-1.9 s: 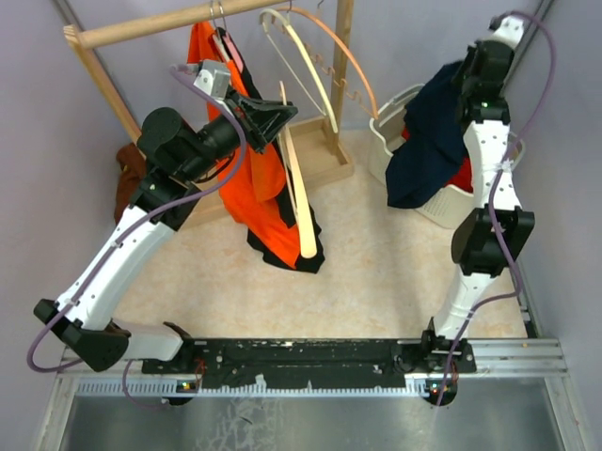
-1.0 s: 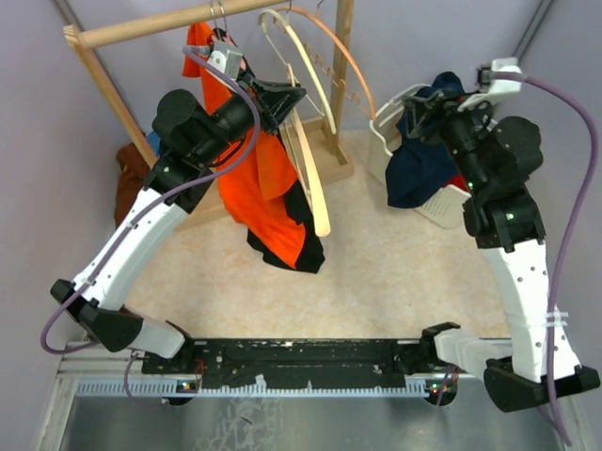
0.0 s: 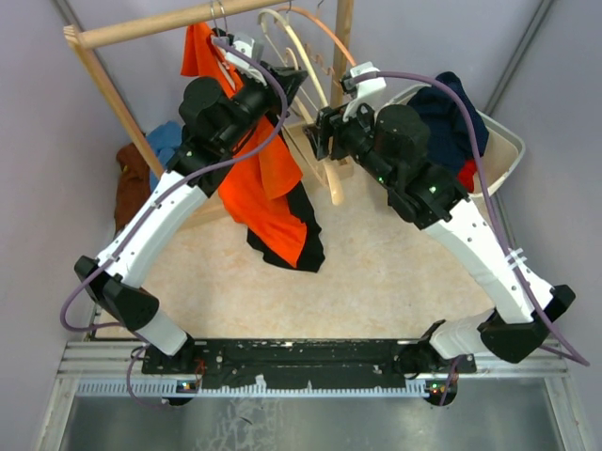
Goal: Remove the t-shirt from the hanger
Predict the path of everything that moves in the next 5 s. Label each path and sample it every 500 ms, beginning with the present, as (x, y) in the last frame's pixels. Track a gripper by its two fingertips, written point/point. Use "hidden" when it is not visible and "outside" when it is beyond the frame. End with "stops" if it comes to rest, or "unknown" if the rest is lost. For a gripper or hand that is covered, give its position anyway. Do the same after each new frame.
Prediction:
wooden hanger: (315, 132) (315, 126) (316, 119) (316, 113) (311, 103) (295, 79) (283, 73) (280, 73) (285, 68) (278, 64) (267, 61)
robot's left gripper: (303, 70)/(303, 70) (301, 64)/(301, 64) (300, 61)/(300, 61) (301, 53)/(302, 54) (284, 50)/(307, 60) (219, 52)/(252, 61) (177, 78)/(218, 82) (167, 82)/(210, 84) (183, 79)/(225, 84) (180, 80)/(222, 86) (171, 81)/(215, 87)
robot's right gripper: (304, 127)/(327, 116) (307, 126)/(319, 121) (309, 124)/(315, 122) (311, 119)/(317, 117) (310, 107)/(316, 105) (291, 77)/(297, 75) (275, 70)/(280, 68) (274, 69)/(288, 65) (270, 79)/(288, 72) (263, 81)/(275, 75) (249, 95)/(263, 87)

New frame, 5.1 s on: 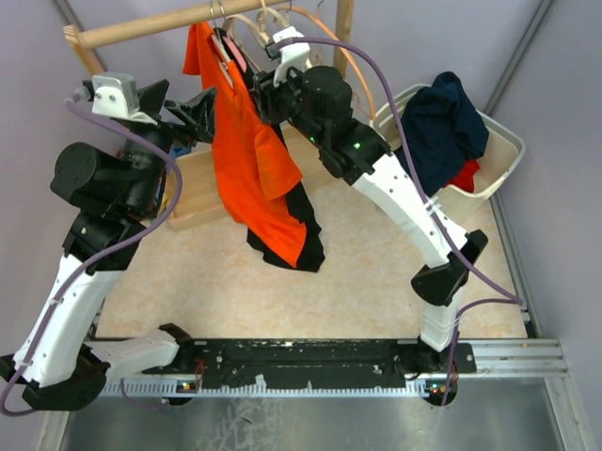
wooden hanger: (265, 60) (261, 59) (262, 59) (279, 59) (283, 60) (284, 60) (284, 60) (284, 61) (286, 63) (293, 65) (301, 67)
black printed t-shirt: (280, 183) (280, 182) (282, 173) (286, 160) (300, 161) (314, 165) (316, 167) (314, 168) (312, 170) stops
pink hanger: (242, 72) (242, 72) (244, 67) (259, 61) (283, 72) (304, 86) (308, 92) (308, 95) (304, 99) (304, 102) (303, 104)
robot's left gripper: (169, 81)/(213, 87) (165, 83)/(209, 90) (170, 84)/(214, 90) (201, 82)/(242, 91) (218, 60)/(258, 70) (255, 51)/(292, 64) (282, 51)/(283, 52) (305, 77)/(305, 77) (278, 56)/(302, 85) (298, 52)/(318, 74) (303, 48)/(311, 57)
robot's right gripper: (248, 93)/(263, 85) (243, 90)/(251, 86) (249, 86)/(253, 84) (265, 80)/(270, 78) (296, 99)/(301, 97) (323, 114)/(328, 112) (324, 123)/(329, 121) (321, 121)/(326, 119) (316, 123)/(321, 120) (314, 125)/(319, 123) (312, 130)/(317, 128)

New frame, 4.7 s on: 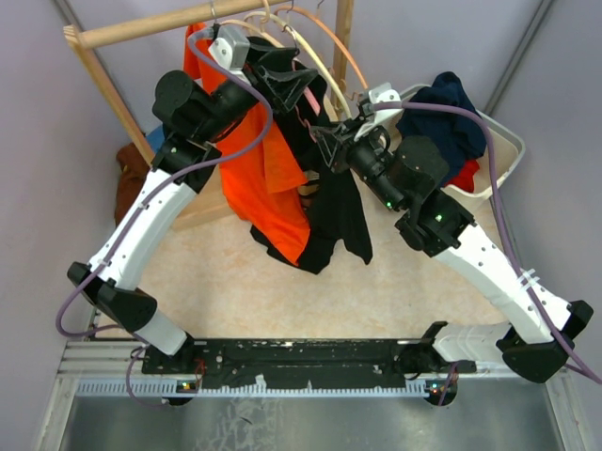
wooden hanger: (297, 66) (303, 67) (304, 70) (294, 66) (287, 62) (291, 62) (303, 62) (315, 61) (319, 60) (306, 58) (296, 56)
black printed t-shirt: (312, 173) (313, 175) (310, 177) (310, 175) (314, 172) (324, 173) (325, 174) (325, 174) (319, 176) (299, 181) (285, 186)
pink hanger: (304, 102) (303, 104) (302, 107) (299, 97) (297, 90) (302, 94) (295, 101) (287, 109) (271, 125) (240, 154) (220, 176)
orange t-shirt: (257, 156) (257, 156) (257, 156) (257, 156) (258, 156) (259, 156) (258, 156) (258, 156) (255, 153) (246, 146) (240, 141)
robot's left gripper: (300, 51)/(317, 70) (306, 51)/(308, 53) (305, 51)/(305, 51) (293, 27)/(293, 27) (289, 20)/(289, 20) (286, 22)/(286, 22) (279, 24)/(279, 24) (274, 21)/(274, 21) (265, 18)/(265, 18) (248, 50)/(248, 50) (245, 80)/(245, 80)
robot's right gripper: (313, 125)/(318, 123) (312, 131)/(317, 129) (314, 144)/(335, 133) (330, 181)/(347, 171) (344, 197)/(346, 196) (379, 194)/(379, 194) (396, 201)/(397, 201) (392, 207)/(393, 207) (372, 217)/(387, 216) (318, 153)/(342, 142) (267, 124)/(287, 106)

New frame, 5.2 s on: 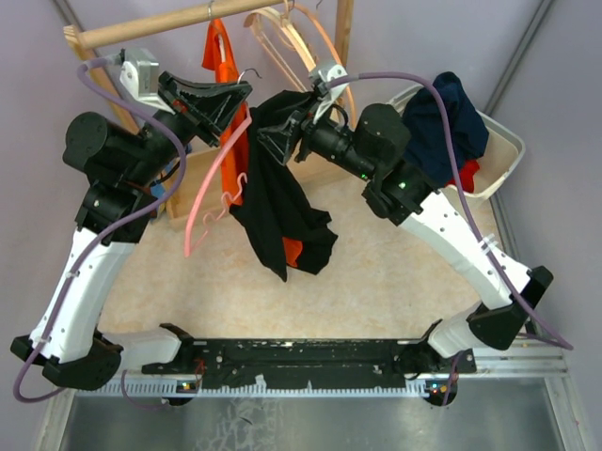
wooden hanger: (293, 56) (294, 56) (305, 64) stops
black printed t-shirt: (284, 189) (288, 192) (297, 206) (314, 211) (348, 190) (396, 159) (420, 146) (420, 153) (419, 161) stops
pink hanger: (220, 179) (217, 194) (208, 208) (203, 216) (214, 204) (237, 185) (248, 174) stops
orange t-shirt: (241, 141) (243, 141) (243, 139) (246, 140) (250, 141) (255, 137) stops
robot's left gripper: (249, 84)/(249, 84) (243, 105)/(243, 105) (222, 133)/(222, 133) (195, 146)/(195, 146) (217, 127)/(217, 127) (246, 108)/(246, 108) (257, 101)/(257, 101) (267, 100)/(267, 100) (254, 99)/(254, 99) (247, 100)/(247, 100) (243, 104)/(243, 104)
robot's right gripper: (253, 131)/(269, 115) (278, 122)/(279, 121) (315, 135)/(316, 134) (342, 157)/(342, 157) (415, 83)/(416, 83) outside (465, 51)/(465, 52) (426, 124)/(444, 127) (372, 173)/(394, 173) (353, 215)/(376, 212) (349, 225)/(370, 223)

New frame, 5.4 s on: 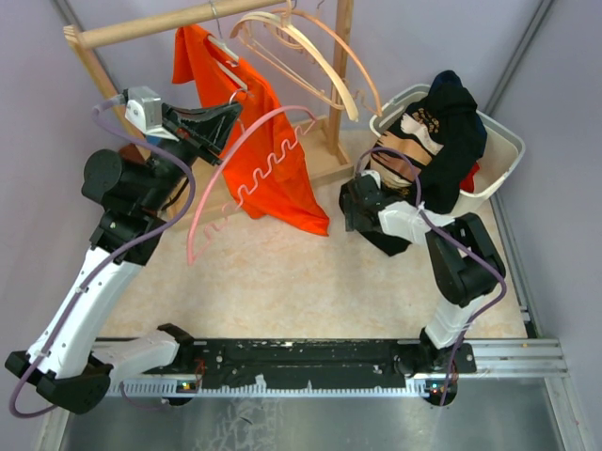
black printed t-shirt: (420, 162) (420, 160) (420, 159) (420, 157) (433, 132) (435, 135) (432, 146) stops
pink hanger: (245, 173) (245, 173) (245, 174) (245, 175) (251, 177) (254, 174) (252, 178) (231, 197) (210, 216) (203, 213) (208, 189)
robot's left gripper: (239, 104)/(239, 104) (239, 102)/(239, 102) (239, 103)/(239, 103) (242, 106)/(242, 106) (253, 107)/(253, 107) (257, 104)/(257, 104) (260, 102)/(260, 102) (240, 110)/(240, 110) (230, 138)/(230, 138) (191, 138)/(191, 138) (190, 95)/(190, 95)
robot's right gripper: (354, 225)/(374, 223) (358, 225)/(376, 224) (364, 224)/(365, 224) (380, 169)/(381, 169) (480, 43)/(481, 43) (502, 40)/(502, 41) (459, 116)/(473, 121) (432, 86)/(451, 88) (416, 98)/(435, 99) (367, 111)/(385, 108) (280, 126)/(299, 115)

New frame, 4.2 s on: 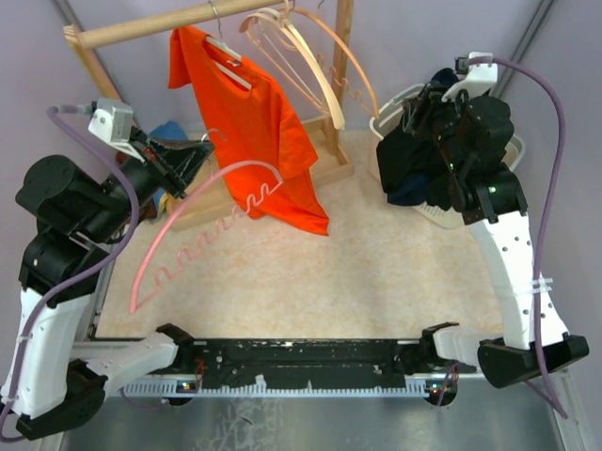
pink hanger: (200, 225) (205, 202) (210, 178) (216, 156) (220, 148) (220, 145) (220, 143) (218, 135) (218, 135) (217, 129) (200, 111)
robot's left gripper: (211, 143)/(211, 143) (186, 113)/(186, 113) (181, 89)/(181, 89) (188, 74)/(188, 74) (186, 65)/(186, 65) (190, 67)/(190, 67) (188, 67)/(188, 67) (175, 65)/(175, 65) (184, 71)/(184, 71) (177, 68)/(204, 64) (107, 96)/(155, 84)
robot's right gripper: (405, 100)/(423, 100) (321, 119)/(339, 112) (262, 133)/(280, 119) (235, 156)/(253, 139) (222, 164)/(239, 148) (215, 170)/(233, 154) (220, 155)/(235, 145) (226, 153)/(238, 145) (226, 152)/(230, 149) (230, 147)/(233, 145) (219, 117)/(222, 115)

